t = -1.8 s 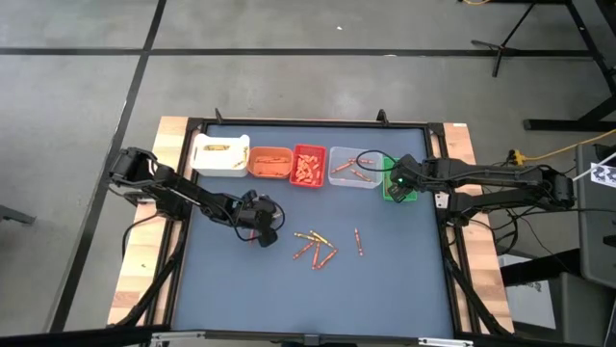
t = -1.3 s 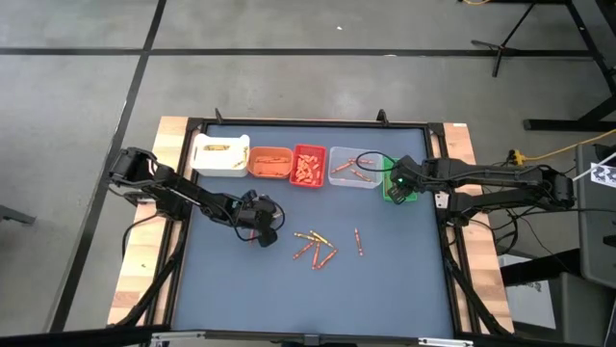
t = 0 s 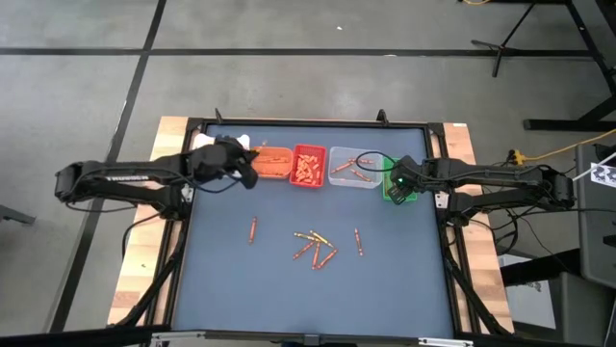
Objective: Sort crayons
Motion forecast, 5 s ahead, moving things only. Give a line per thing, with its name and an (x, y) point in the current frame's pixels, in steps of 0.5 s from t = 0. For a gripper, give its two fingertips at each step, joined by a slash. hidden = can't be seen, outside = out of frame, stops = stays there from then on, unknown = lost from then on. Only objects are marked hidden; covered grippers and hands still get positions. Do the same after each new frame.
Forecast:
yellow crayon: (258, 149) (242, 163) hidden hidden hidden hidden hidden hidden hidden hidden hidden
robot's left gripper: (259, 153)/(259, 153) (231, 149)/(231, 149) (224, 149)/(224, 149) stops
robot's right gripper: (401, 183)/(407, 178) (401, 183)/(407, 178) (398, 182)/(404, 177) (397, 182)/(404, 177) (397, 182)/(404, 177) (397, 182)/(404, 177) (392, 181)/(398, 176) (370, 206)/(373, 199) (369, 234)/(372, 226) (367, 237)/(372, 231) (358, 240)/(363, 233)

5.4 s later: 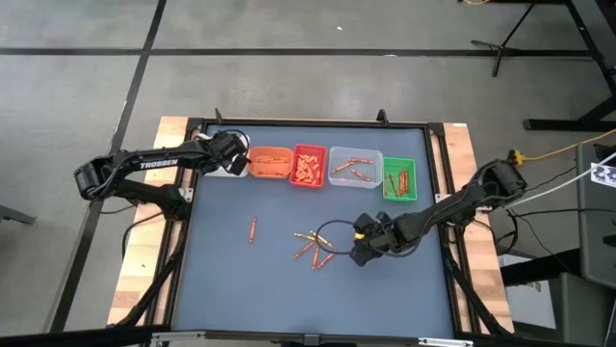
robot's right gripper: (354, 241)/(359, 235) (353, 237)/(358, 231) (354, 237)/(358, 231) (356, 233)/(356, 233) (356, 233)/(356, 232) (345, 222)/(345, 221) (340, 188)/(340, 187) (348, 163)/(348, 162) (349, 160)/(350, 159) stops

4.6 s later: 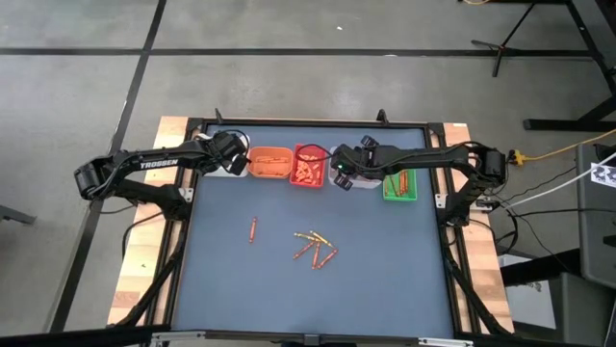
red crayon: (252, 230) (252, 230) (252, 230) (252, 230) (252, 230) hidden hidden hidden hidden (290, 236) (300, 233)
robot's left gripper: (220, 150)/(226, 153) (220, 150)/(226, 153) (241, 140)/(246, 143) (255, 193)/(259, 196) (251, 213)/(256, 217) (248, 226)/(253, 230) (251, 229)/(256, 233) (252, 230)/(254, 231) (255, 231)/(256, 231) (286, 239)/(286, 239) (299, 237)/(299, 237)
robot's right gripper: (347, 162)/(352, 156) (347, 162)/(352, 156) (347, 162)/(352, 157) (347, 162)/(352, 156) (346, 164)/(351, 158) (346, 166)/(350, 160) (346, 166)/(350, 160) (343, 173)/(347, 167) (340, 184)/(343, 177) (327, 225)/(326, 217) (310, 232)/(308, 224)

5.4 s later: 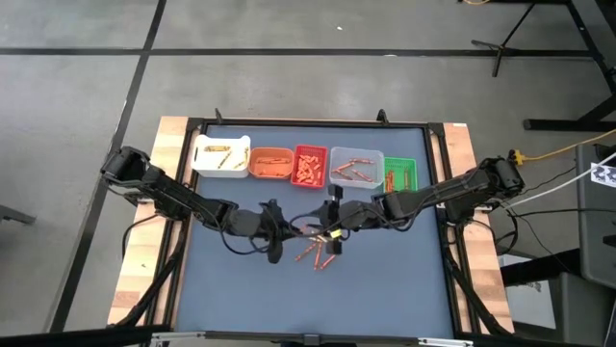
red crayon: (303, 228) (304, 224) (305, 222) (306, 219) (309, 216) (318, 213) hidden hidden hidden hidden hidden
robot's left gripper: (302, 231)/(302, 231) (304, 225)/(304, 225) (306, 222)/(306, 223) (306, 221)/(306, 222) (306, 218)/(307, 219) (306, 214)/(307, 223) (304, 215)/(306, 224) (304, 215)/(306, 224) (305, 218)/(306, 227) (305, 220)/(307, 229) (304, 227)/(306, 236)
robot's right gripper: (308, 223)/(309, 215) (306, 221)/(308, 213) (306, 221)/(308, 213) (307, 218)/(307, 218) (307, 217)/(307, 217) (328, 204)/(328, 204) (384, 179)/(384, 179) (405, 171)/(406, 170) (408, 168)/(408, 167) (405, 172)/(410, 168) (403, 173)/(411, 167)

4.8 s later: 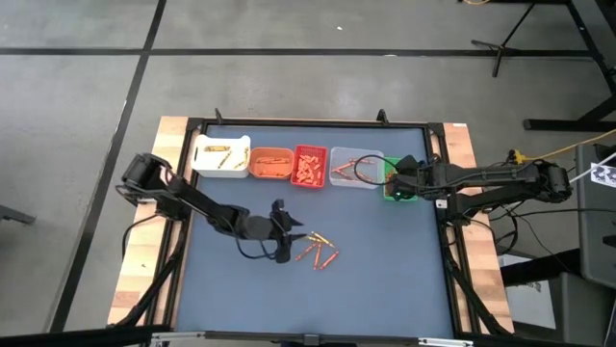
yellow crayon: (308, 237) (308, 237) (308, 237) (308, 238) (307, 236) (304, 230) (297, 211) hidden hidden hidden hidden
yellow crayon: (322, 239) (322, 239) (322, 239) (324, 237) (328, 231) (331, 224) stops
robot's left gripper: (305, 225)/(306, 234) (303, 230)/(304, 239) (302, 232)/(302, 240) (301, 236)/(301, 240) (300, 237)/(301, 238) (302, 234)/(302, 235) (287, 206)/(288, 206) (252, 168)/(253, 169) (225, 161)/(227, 162) stops
robot's right gripper: (403, 172)/(411, 167) (403, 172)/(411, 167) (400, 172)/(409, 167) (400, 172)/(409, 167) (399, 177)/(407, 171) (393, 182)/(400, 176) (372, 188)/(378, 181) (352, 193)/(355, 186) (339, 219)/(340, 210) (332, 242)/(331, 232) (336, 257)/(334, 248)

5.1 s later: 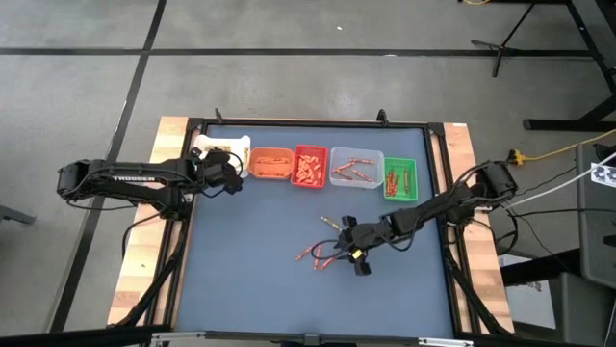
red crayon: (329, 260) (329, 260) (329, 260) (328, 256) (329, 246) (333, 233) (350, 202) (380, 175) (394, 175) stops
robot's left gripper: (222, 161)/(228, 165) (222, 161)/(228, 165) (222, 161)/(228, 165) (222, 161)/(228, 165) (224, 164)/(230, 167) (244, 165)/(249, 169) (260, 174)/(264, 179) (275, 201)/(277, 207) (290, 223)/(292, 229) (296, 239)/(297, 245) (301, 249)/(302, 256)
robot's right gripper: (336, 258)/(334, 248) (337, 257)/(335, 248) (336, 257)/(334, 248) (336, 254)/(335, 251) (336, 253)/(335, 253) (336, 249)/(336, 248) (359, 201)/(359, 200) (388, 178)/(389, 177) (399, 182)/(400, 181) (406, 183)/(407, 182) (406, 183)/(407, 182)

